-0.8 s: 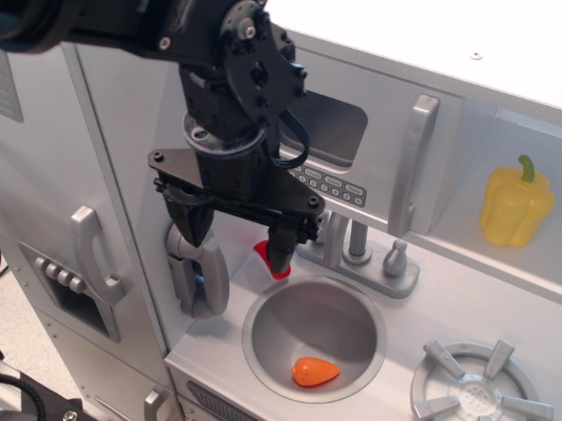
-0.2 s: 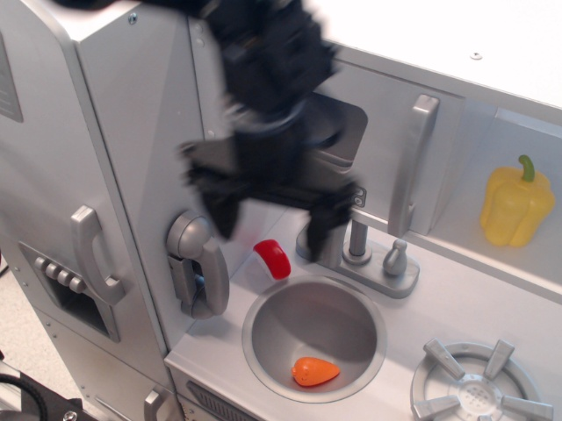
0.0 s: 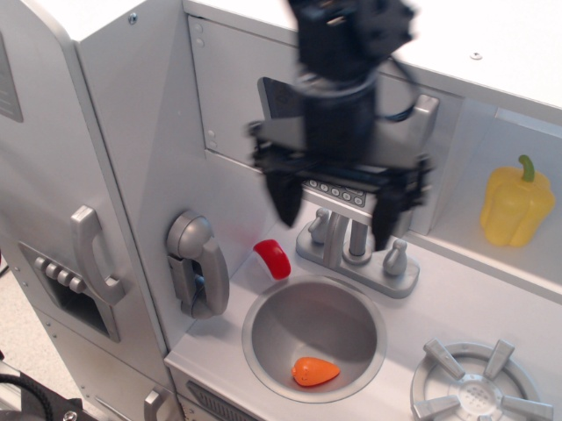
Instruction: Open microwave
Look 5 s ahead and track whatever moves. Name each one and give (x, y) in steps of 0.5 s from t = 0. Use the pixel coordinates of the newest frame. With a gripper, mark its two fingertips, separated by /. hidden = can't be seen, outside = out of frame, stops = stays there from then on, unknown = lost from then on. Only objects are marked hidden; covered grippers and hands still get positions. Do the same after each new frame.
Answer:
gray microwave door: (321, 127) (321, 127) (321, 127) (321, 127) (318, 130) (307, 143) (301, 149) (301, 149) (301, 149) (297, 153) (265, 171)
black robot gripper: (289, 225)/(381, 248) (347, 208)/(435, 232) (382, 189)/(466, 212) (378, 159)/(449, 176) (381, 168)/(424, 179) (357, 194)/(387, 203) (275, 218)/(343, 243) (385, 250)/(479, 286) (445, 207)/(540, 237) (422, 188)/(508, 216) (330, 200)/(408, 232)

